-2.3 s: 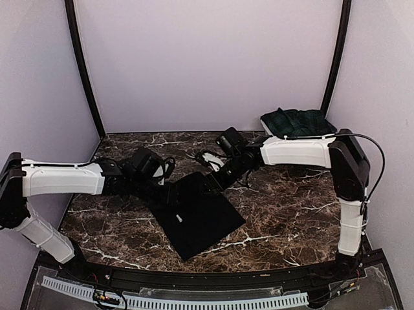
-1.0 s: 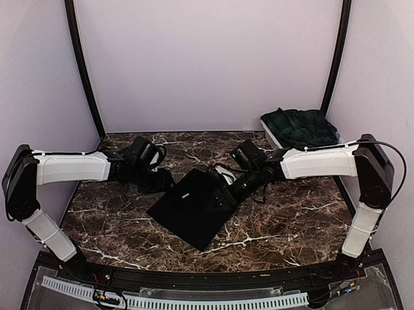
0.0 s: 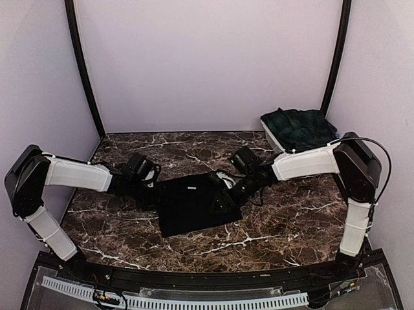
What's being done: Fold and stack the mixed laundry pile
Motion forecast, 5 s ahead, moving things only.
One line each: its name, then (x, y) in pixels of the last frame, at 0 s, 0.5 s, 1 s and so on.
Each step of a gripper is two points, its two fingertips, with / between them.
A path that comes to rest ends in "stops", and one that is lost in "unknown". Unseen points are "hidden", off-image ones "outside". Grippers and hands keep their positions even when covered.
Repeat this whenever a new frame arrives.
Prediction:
folded black garment: (197, 203) (188, 199) (180, 195) (151, 178) (139, 172) (138, 168) (137, 161) (136, 157) (134, 156) (129, 154) (124, 150)
robot's left gripper: (160, 207)/(173, 203) (180, 195)/(198, 197) (180, 215)/(206, 215) (136, 187)/(159, 184) (135, 172)/(158, 170) (133, 177)/(155, 174) (138, 158)/(156, 158) (130, 157)/(151, 153) (134, 164)/(154, 156) (122, 159)/(141, 155) (114, 155)/(132, 149)
robot's right gripper: (210, 213)/(220, 210) (222, 170)/(233, 169) (241, 173)/(254, 173) (243, 174)/(255, 174) (242, 175)/(254, 175) (243, 175)/(255, 174) (245, 173)/(257, 173) (245, 174)/(256, 173) (246, 173)/(257, 172) (247, 170)/(259, 169) (248, 169)/(260, 168)

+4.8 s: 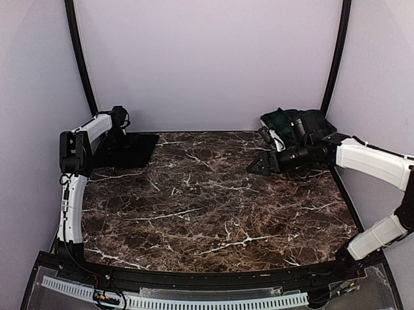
green plaid skirt: (299, 129) (299, 129) (299, 129) (299, 129) (299, 129) (299, 128) (297, 117) (270, 125) (265, 139) (264, 157) (260, 165)
white laundry basket: (300, 141) (300, 141) (300, 141) (300, 141) (300, 141) (300, 141) (298, 143) (271, 176) (261, 202) (266, 201) (267, 201)
white garment: hidden hidden hidden hidden hidden hidden hidden (267, 181) (258, 209) (263, 203) (264, 202)
blue checked garment: hidden hidden hidden (330, 136) (330, 136) (330, 136) (326, 140) (294, 160) (280, 203) (285, 192) (286, 191)
plain dark green garment: (310, 156) (310, 156) (310, 156) (310, 156) (310, 156) (310, 156) (307, 158) (286, 183) (276, 210) stops
robot's left gripper: (117, 156)/(136, 151) (113, 153)/(131, 147) (112, 108)/(133, 103) (147, 140)/(169, 141) (147, 139)/(170, 140) (147, 141)/(170, 142) (145, 136)/(168, 135) (145, 136)/(168, 133) (165, 154)/(187, 154) (185, 125)/(201, 130) (242, 123)/(256, 141)
robot's right gripper: (248, 170)/(259, 169) (249, 168)/(261, 167) (259, 139)/(273, 139) (290, 113)/(307, 116) (285, 129)/(301, 130) (298, 129)/(299, 129) (295, 86)/(296, 86) (281, 51)/(282, 51) (291, 44)/(291, 44) (273, 76)/(273, 76) (255, 95)/(255, 95)

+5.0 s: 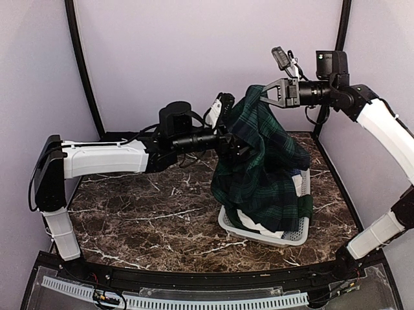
green plaid skirt: (260, 165) (243, 138) (226, 111) (189, 87) (174, 133) (179, 184) (180, 196) stops
white laundry basket: (267, 201) (267, 201) (267, 201) (267, 201) (267, 201) (267, 201) (268, 196) (282, 176) (301, 159) (307, 150) (308, 149)
white garment: (264, 202) (264, 202) (264, 202) (264, 202) (264, 202) (264, 202) (266, 198) (289, 174) (303, 153) (305, 144) (305, 143)
blue checked garment: (286, 191) (286, 191) (286, 191) (286, 191) (286, 191) (286, 191) (288, 192) (298, 185) (311, 159) (321, 151) (323, 150)
plain dark green garment: (278, 211) (278, 211) (278, 211) (278, 211) (278, 211) (278, 211) (281, 207) (296, 186) (307, 171) (306, 163) (306, 161)
robot's left gripper: (244, 124)/(258, 142) (258, 126)/(258, 127) (224, 36)/(224, 36) (174, 4)/(175, 4) (160, 46)/(161, 46) (142, 148)/(164, 146) (135, 136)/(158, 132) (135, 135)/(158, 132) (135, 134)/(158, 131) (148, 153)/(170, 152) (164, 172)/(186, 174)
robot's right gripper: (253, 96)/(253, 96) (258, 92)/(262, 94) (276, 127)/(286, 124) (247, 177)/(256, 168) (245, 181)/(255, 172) (238, 204)/(250, 191) (231, 237)/(245, 221) (242, 192)/(253, 187) (258, 149)/(268, 147) (260, 129)/(277, 125) (244, 134)/(259, 132)

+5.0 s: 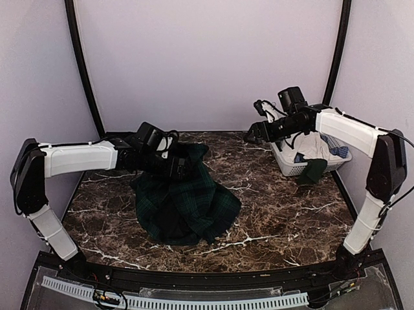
green plaid skirt: (182, 196) (188, 180) (196, 194) (205, 222) (205, 222) (205, 222) (207, 206) (211, 179) (208, 182) (208, 186) (207, 187)
robot's left gripper: (168, 172)/(190, 174) (195, 139)/(196, 139) (238, 210)/(239, 210) (179, 179)/(189, 192) (169, 138)/(189, 138) (181, 155)/(199, 156) (184, 164)/(184, 164) (166, 99)/(167, 99) (138, 187)/(155, 185) (154, 183)/(175, 188) (164, 185)/(185, 196)
robot's right gripper: (244, 139)/(260, 138) (256, 132)/(271, 132) (275, 118)/(289, 120) (253, 142)/(264, 143) (239, 177)/(251, 176) (234, 198)/(240, 196) (244, 186)/(244, 186) (252, 101)/(252, 101) (253, 188)/(269, 179) (249, 197)/(266, 191) (240, 208)/(254, 202)

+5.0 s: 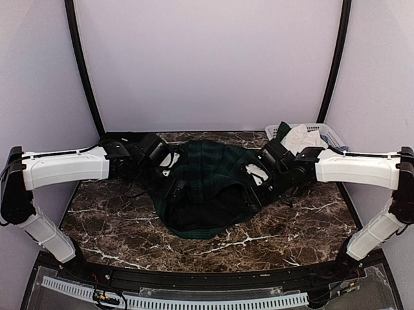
green plaid skirt: (207, 187) (206, 185) (206, 184) (197, 181) (195, 187) (195, 187) (194, 189) (199, 187) (202, 189) (197, 199) (197, 200)
robot's left gripper: (164, 185)/(185, 196) (175, 183)/(192, 198) (165, 185)/(166, 186) (150, 183)/(151, 183) (152, 183)/(169, 184) (187, 202)/(196, 218) (198, 232)/(201, 248) (212, 230)/(212, 230) (235, 201)/(235, 201) (237, 195)/(237, 196) (239, 195)/(239, 196)
robot's right gripper: (240, 208)/(254, 202) (254, 213)/(254, 213) (251, 204)/(251, 204) (244, 160)/(244, 160) (227, 194)/(228, 194) (221, 195)/(221, 195) (217, 193)/(225, 189) (245, 186)/(254, 180) (250, 203)/(258, 194) (241, 208)/(248, 193) (234, 205)/(238, 197)

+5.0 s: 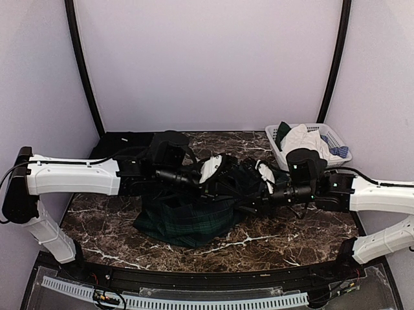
green plaid skirt: (197, 200) (199, 203) (207, 208) (213, 212) (215, 215) (216, 216) (216, 205) (234, 163) (225, 171) (216, 138) (213, 134)
robot's left gripper: (239, 195)/(239, 197) (208, 149)/(217, 164) (192, 211)/(202, 226) (168, 207)/(181, 221) (199, 209)/(209, 223) (213, 237)/(219, 248) (186, 165)/(187, 165) (158, 106)/(162, 107) (157, 125)/(160, 125) (160, 72)/(161, 72) (137, 132)/(147, 132)
robot's right gripper: (234, 206)/(238, 196) (245, 204)/(246, 204) (247, 230)/(248, 229) (245, 249)/(245, 248) (241, 262)/(241, 262) (243, 257)/(243, 256) (268, 205)/(268, 204) (296, 113)/(297, 113) (282, 105)/(282, 105) (265, 69)/(266, 69) (251, 145)/(262, 138)

